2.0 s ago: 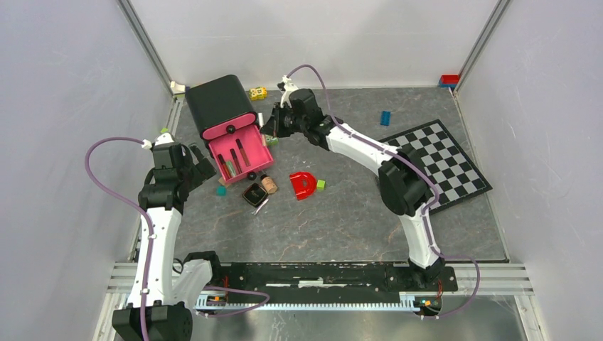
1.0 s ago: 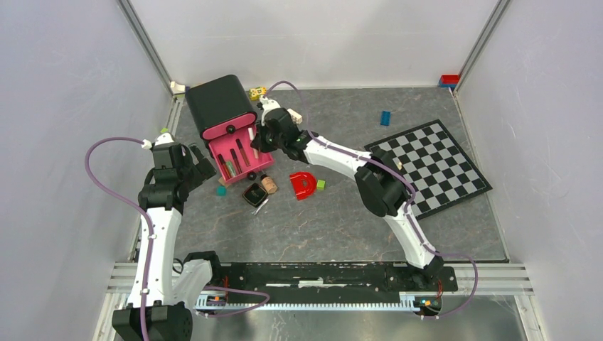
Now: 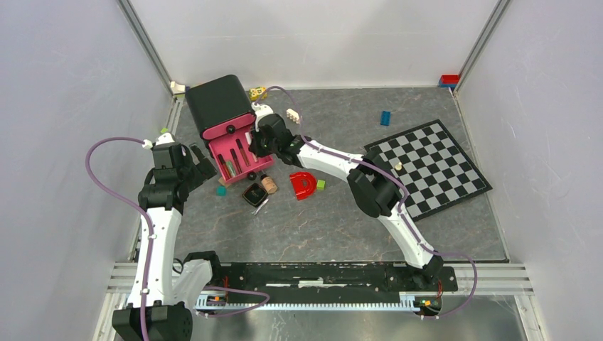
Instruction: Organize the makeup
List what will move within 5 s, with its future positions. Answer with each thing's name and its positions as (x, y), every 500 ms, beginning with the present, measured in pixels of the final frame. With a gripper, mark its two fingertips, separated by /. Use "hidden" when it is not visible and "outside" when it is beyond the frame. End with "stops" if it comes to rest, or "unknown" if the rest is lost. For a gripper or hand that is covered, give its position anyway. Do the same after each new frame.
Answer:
dark gray makeup pencil: hidden hidden hidden hidden (382, 190) (382, 190) (382, 190) (382, 190) (381, 190) (380, 190) (341, 175)
robot's right gripper: (251, 148)/(251, 148) (250, 148)/(252, 147) (249, 149)/(252, 148) (249, 149)/(253, 148) (261, 136)/(268, 132) (336, 161)/(344, 158) (377, 179)/(387, 177) (376, 186)/(386, 184) (376, 191)/(385, 189) (377, 189)/(378, 189) (340, 173)/(340, 173)

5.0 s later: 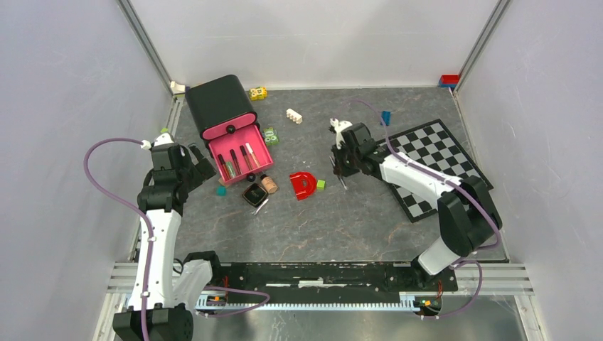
dark gray makeup pencil: (338, 174) (297, 148) (268, 140) (259, 140) (258, 142) (257, 145) (256, 147) (255, 148) stops
robot's right gripper: (337, 171)/(338, 171) (295, 144)/(295, 144) (264, 139)/(265, 139) (255, 138)/(256, 138) (258, 140)/(258, 140) (255, 143)/(256, 143) (254, 143)/(255, 143) (253, 144)/(255, 143) (252, 145)/(255, 143) (248, 139)/(253, 137) (266, 139)/(272, 136)

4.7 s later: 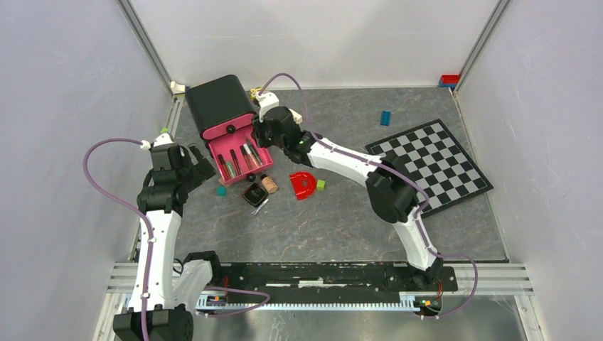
slim white and pink makeup stick: (260, 206) (260, 206) (260, 206) (260, 206) (260, 206) hidden hidden (267, 205) (268, 205) (271, 207) (274, 205)
robot's right gripper: (252, 135)/(257, 132) (277, 149)/(283, 145) (285, 172)/(290, 169) (269, 195)/(275, 191) (260, 212)/(279, 202) (253, 205)/(276, 196) (261, 206)/(281, 197) (272, 209)/(288, 199) (270, 210)/(280, 198) (270, 209)/(272, 205) (283, 215)/(284, 212)

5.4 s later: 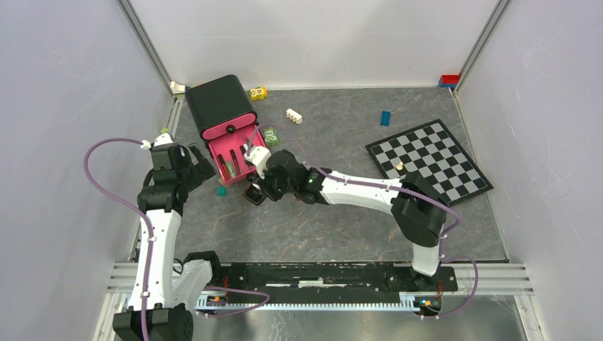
slim white and pink makeup stick: (261, 191) (249, 165) (245, 157) (243, 160) stops
robot's right gripper: (263, 190)/(265, 188) (247, 158)/(249, 157) (244, 153)/(247, 152) (242, 153)/(245, 152) (238, 153)/(245, 151) (247, 142)/(256, 137) (297, 142)/(308, 136) (317, 178)/(335, 166) (320, 171)/(342, 160) (291, 165)/(308, 159) (251, 181)/(260, 179)

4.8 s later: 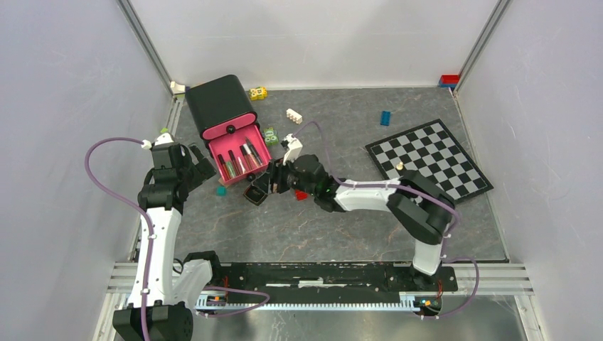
beige concealer tube with white cap: (250, 155) (250, 155) (250, 155) (250, 155) (250, 155) (250, 153) (250, 151) (246, 142) (243, 132) (241, 128) hidden
dark gray makeup pencil: (253, 152) (253, 152) (253, 152) (253, 152) (254, 151) (254, 150) (254, 147) (250, 138) (247, 129) (245, 125) hidden
slim white and pink makeup stick: (241, 165) (241, 165) (241, 165) (241, 165) (241, 164) (241, 163) (241, 161) (237, 151) (233, 142) (231, 138) hidden
pink drawer with black knob: (239, 154) (239, 154) (239, 154) (239, 154) (239, 154) (239, 153) (238, 150) (234, 142) (231, 134) (229, 129) (227, 124)
robot's right gripper: (255, 181)/(266, 177) (247, 179)/(257, 177) (250, 178)/(260, 177) (248, 175)/(257, 174) (249, 175)/(254, 175) (250, 174)/(255, 174) (249, 169)/(255, 169) (243, 156)/(248, 156) (239, 147)/(244, 148) (236, 141)/(242, 142) (233, 135)/(242, 136)

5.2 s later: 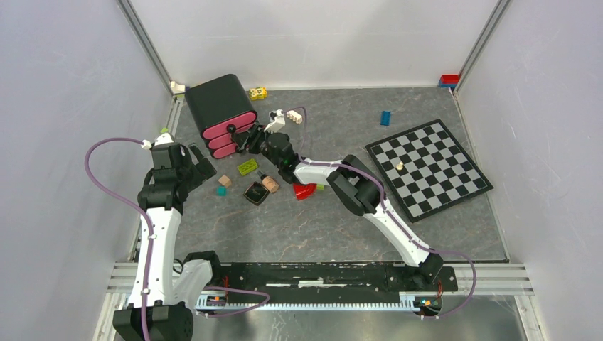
robot's right gripper: (233, 134)/(242, 135) (244, 143)/(254, 142) (255, 142)/(266, 139) (245, 145)/(256, 143) (242, 150)/(254, 149) (237, 146)/(248, 147) (236, 144)/(244, 145) (235, 146)/(243, 147) (235, 148)/(241, 149) (241, 154)/(245, 154) (246, 162)/(250, 162)

